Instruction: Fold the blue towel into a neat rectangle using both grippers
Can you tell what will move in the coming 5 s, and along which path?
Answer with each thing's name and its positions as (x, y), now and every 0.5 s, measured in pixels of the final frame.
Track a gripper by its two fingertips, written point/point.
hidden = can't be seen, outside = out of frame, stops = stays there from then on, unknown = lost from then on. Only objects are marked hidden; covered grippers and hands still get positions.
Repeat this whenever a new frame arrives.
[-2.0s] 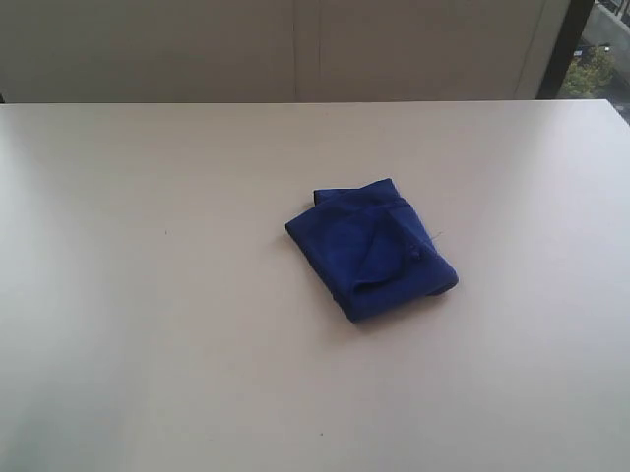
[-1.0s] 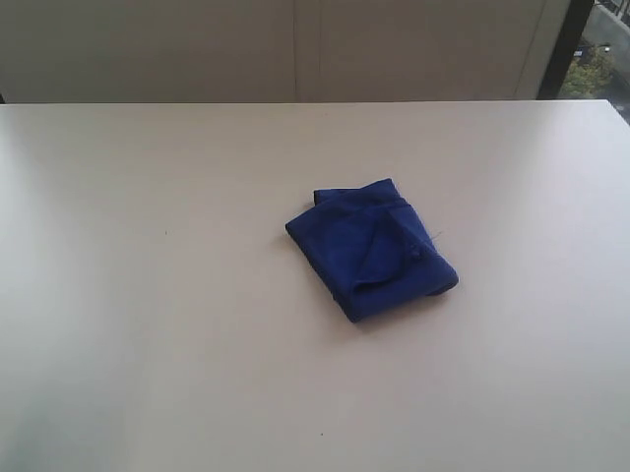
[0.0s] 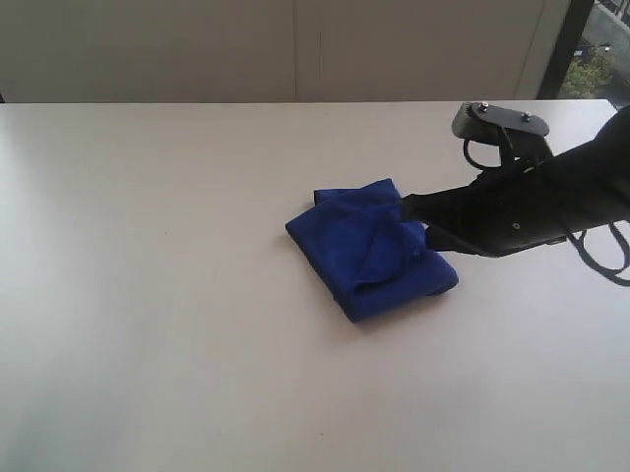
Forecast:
robot's left gripper: outside outside outside outside outside outside outside outside outside (44, 205)/(48, 204) (284, 219)/(287, 219)
robot's right gripper: (430, 242)/(432, 242) (402, 248)/(431, 256) (395, 242)/(422, 253) (404, 253)/(414, 257) (409, 214)/(410, 214) (460, 243)/(461, 243) (458, 256)/(459, 256) (458, 256)/(459, 256) (458, 256)/(459, 256) (458, 256)/(459, 256) (456, 275)/(457, 275)

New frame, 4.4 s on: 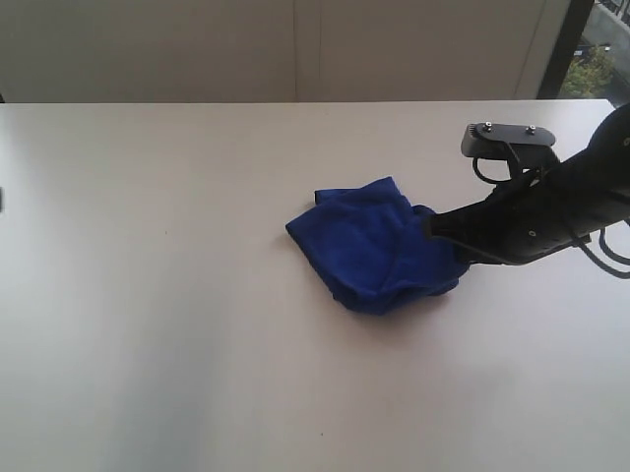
blue towel: (376, 247) (377, 248) (377, 249) (378, 249) (379, 249) (355, 241) (310, 241) (299, 249) (299, 254) (300, 259) (304, 258)
robot's left gripper: outside (246, 223)/(249, 223) (310, 233)/(326, 233) (302, 243)/(327, 243) (314, 238)/(318, 238) (272, 185)/(276, 186) (124, 111)/(129, 113) outside outside outside outside
robot's right gripper: (458, 256)/(459, 256) (456, 272)/(457, 272) (456, 275)/(457, 275) (456, 274)/(457, 274) (456, 274)/(457, 274) (463, 259)/(464, 259) (551, 188)/(552, 188) outside outside outside outside

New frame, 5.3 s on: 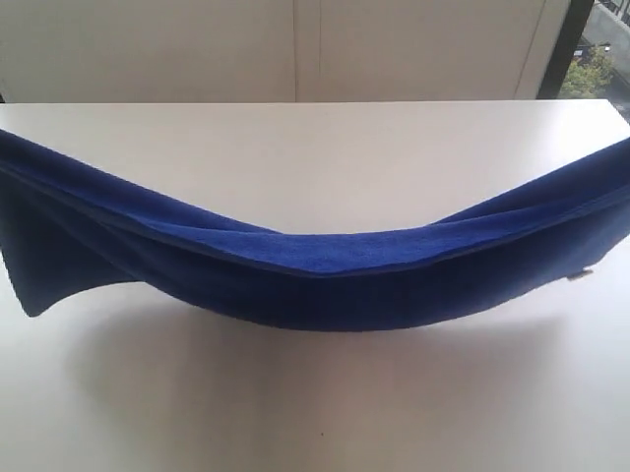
blue towel: (310, 254) (313, 361) (313, 358) (316, 328) (319, 292) (317, 282) (316, 283) (316, 283) (316, 283) (315, 284) (311, 288)
robot's left gripper: outside outside (10, 204)/(17, 205) (87, 178)/(92, 177) (110, 170)/(114, 169) (86, 172)/(114, 161) (31, 168)/(67, 161) (29, 257)/(33, 257) (58, 291)/(62, 290) (68, 317)/(72, 317) (40, 345)/(44, 345)
robot's right gripper: outside outside (611, 184)/(612, 185) (546, 180)/(547, 181) (527, 171)/(529, 171) (509, 157)/(535, 167) (568, 159)/(586, 161) (578, 242)/(579, 242) (571, 304)/(571, 304) (577, 323)/(577, 323) (599, 339)/(599, 339)

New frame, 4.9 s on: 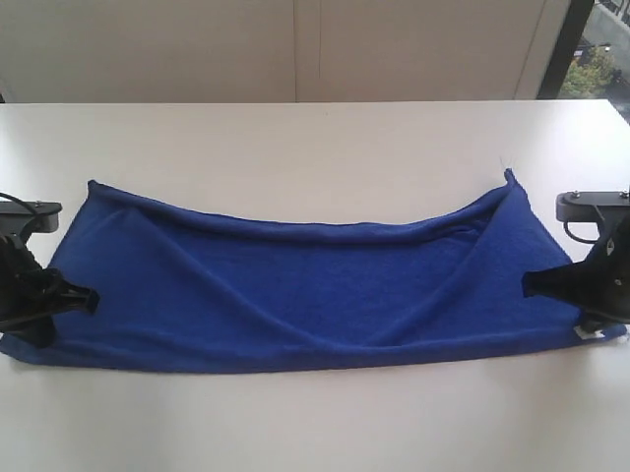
blue towel: (310, 285) (316, 298) (314, 319) (314, 324) (314, 324) (314, 324) (314, 323) (314, 319) (313, 304) (311, 294) (311, 294)
robot's left gripper: (46, 341)/(50, 340) (26, 365)/(30, 364) (7, 353)/(11, 353) (70, 199)/(74, 199) (75, 210)/(79, 210) (84, 218)/(88, 218) (84, 218)/(88, 218) (84, 218)/(88, 218) (92, 210)/(95, 209) (80, 208)/(83, 207) (51, 213)/(95, 203)
robot's right gripper: (591, 332)/(591, 332) (625, 372)/(625, 371) outside (572, 202)/(572, 202) (559, 194)/(560, 194) (531, 207)/(532, 207) (519, 203)/(519, 203) (521, 205)/(521, 205) (525, 199)/(525, 199) (530, 197)/(530, 197) (536, 196)/(536, 196)

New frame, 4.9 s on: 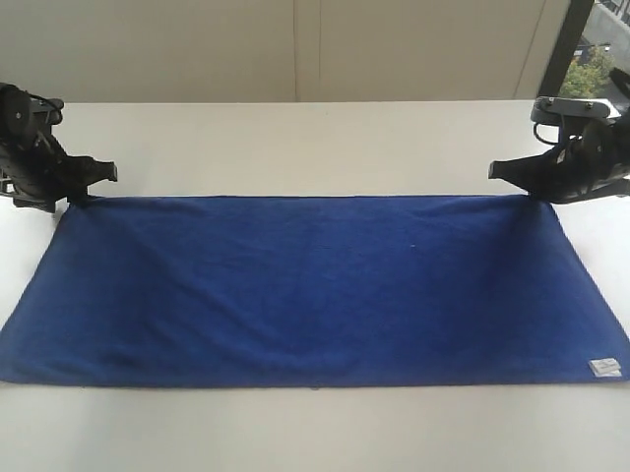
blue towel: (311, 294) (311, 293) (311, 293) (310, 293) (310, 293) (310, 293) (310, 293) (310, 293) (310, 293) (310, 293) (324, 292)
robot's left gripper: (57, 213)/(95, 204) (50, 195)/(95, 185) (54, 194)/(97, 187) (61, 194)/(103, 187) (43, 171)/(88, 166) outside/(2, 184) outside outside stops
robot's right gripper: (532, 195)/(532, 195) (543, 187)/(543, 187) (543, 191)/(543, 191) (543, 191)/(543, 191) (554, 184)/(554, 184) (596, 198)/(596, 198) (618, 197)/(618, 197) (619, 206)/(619, 206) (590, 246)/(590, 246) (557, 269)/(585, 269) (559, 271)/(593, 272)

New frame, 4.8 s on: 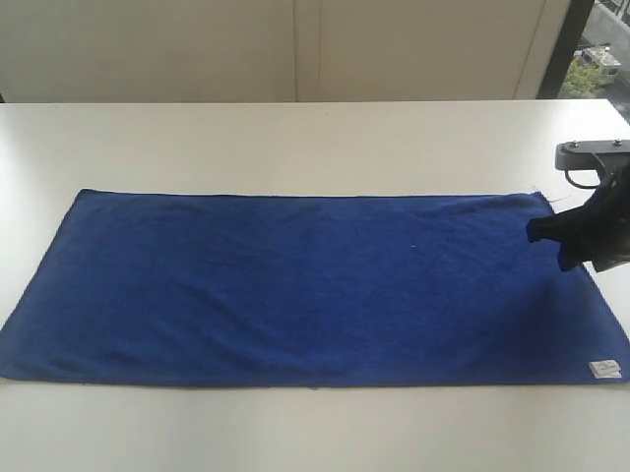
blue towel: (310, 293) (340, 290) (370, 287) (343, 281) (278, 284) (243, 289) (234, 289) (233, 290) (243, 287) (260, 283) (278, 278)
robot's right gripper: (561, 268)/(596, 269) (559, 275)/(591, 276) (616, 264)/(618, 264) (596, 172)/(597, 172) (257, 156)/(258, 156) (173, 213)/(175, 212) (127, 261)/(128, 261) (80, 265)/(127, 248) (224, 186)/(235, 180) (337, 199)/(337, 199) (387, 213)/(387, 213)

